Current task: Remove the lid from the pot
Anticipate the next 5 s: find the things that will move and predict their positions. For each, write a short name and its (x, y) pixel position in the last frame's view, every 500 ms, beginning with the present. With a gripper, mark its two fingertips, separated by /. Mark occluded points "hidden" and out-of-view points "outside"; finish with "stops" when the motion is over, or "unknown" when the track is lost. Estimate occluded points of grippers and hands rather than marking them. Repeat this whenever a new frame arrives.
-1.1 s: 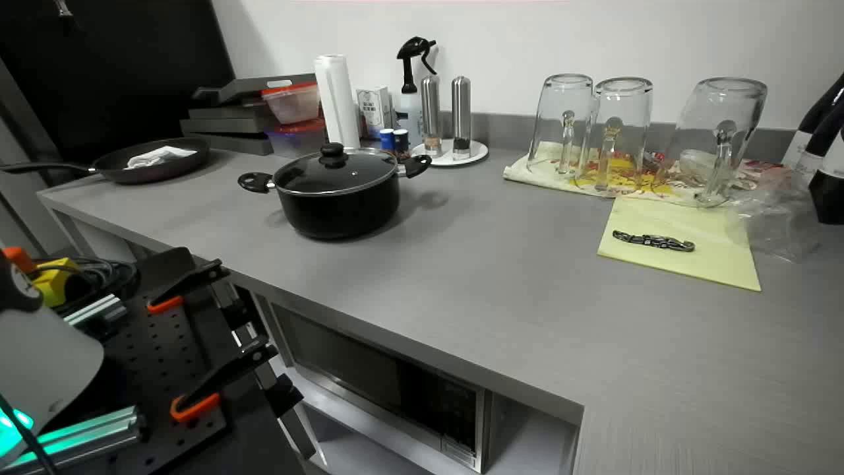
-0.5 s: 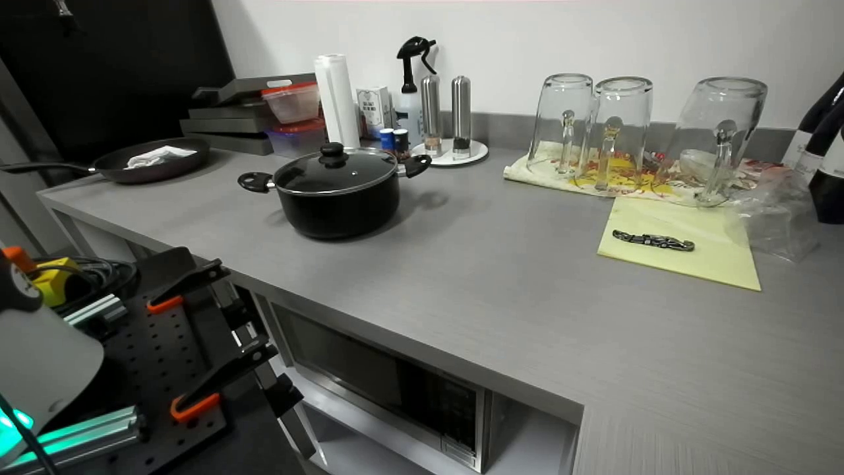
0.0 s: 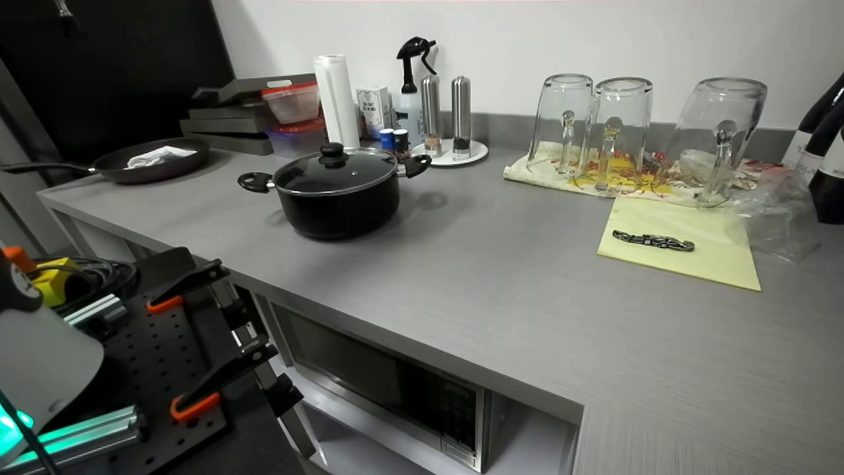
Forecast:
glass lid with black knob: (335, 170) (335, 170) (335, 170) (335, 170) (335, 170) (335, 170) (335, 170) (335, 170) (338, 163) (341, 155) (349, 147)
gripper: outside (384, 60)/(338, 59) (388, 105)/(347, 101) (379, 126)/(340, 122) (365, 134)/(327, 130) (353, 148)/(314, 143) (347, 152)/(308, 149) (350, 153)/(311, 152) (347, 156)/(321, 155) (346, 153)/(325, 153) (356, 125)/(334, 126)

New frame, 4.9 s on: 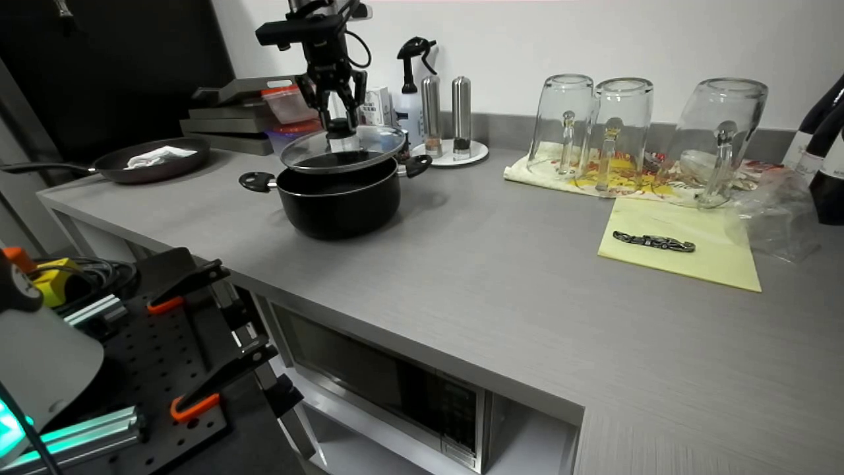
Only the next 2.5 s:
glass lid with black knob: (344, 149) (378, 138) (427, 165) (463, 204) (469, 237) (468, 249)
gripper: (353, 129)/(332, 130) (387, 119)/(366, 120) (442, 142)/(421, 138) (473, 189)/(456, 180) (476, 224)/(463, 213) (473, 236)/(461, 224)

